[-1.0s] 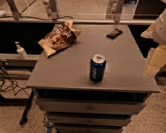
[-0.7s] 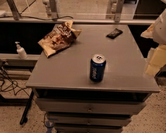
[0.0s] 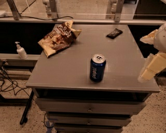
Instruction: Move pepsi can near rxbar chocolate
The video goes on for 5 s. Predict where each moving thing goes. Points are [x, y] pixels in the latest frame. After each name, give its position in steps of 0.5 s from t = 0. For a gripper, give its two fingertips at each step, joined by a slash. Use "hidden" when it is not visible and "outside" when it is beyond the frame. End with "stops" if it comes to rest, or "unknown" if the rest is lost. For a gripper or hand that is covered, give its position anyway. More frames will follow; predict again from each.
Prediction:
blue Pepsi can: [98, 68] [98, 68] [98, 68] [98, 68] [96, 69] [95, 70] [95, 68] [102, 58] [109, 48] [111, 45] [118, 38]
robot gripper with yellow fingers: [140, 80]/[141, 39] [128, 82]/[132, 45] [116, 83]/[122, 50] [106, 85]/[113, 54] [96, 81]/[103, 58] [90, 75]/[96, 60] [89, 72]/[96, 58] [96, 62]/[103, 48] [103, 53]/[110, 37] [105, 50]/[112, 35] [112, 42]/[119, 28]

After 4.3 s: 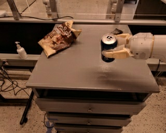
blue Pepsi can: [109, 48] [116, 41] [123, 34] [128, 28] [132, 26] [131, 27] [129, 30] [126, 29] stops
robot gripper with yellow fingers: [103, 53]/[110, 37] [110, 45]/[117, 31] [117, 37]/[123, 24] [122, 31]/[129, 19] [126, 29]/[132, 19] [126, 29]/[132, 21] [123, 30]/[129, 23] [121, 29]/[127, 24] stops

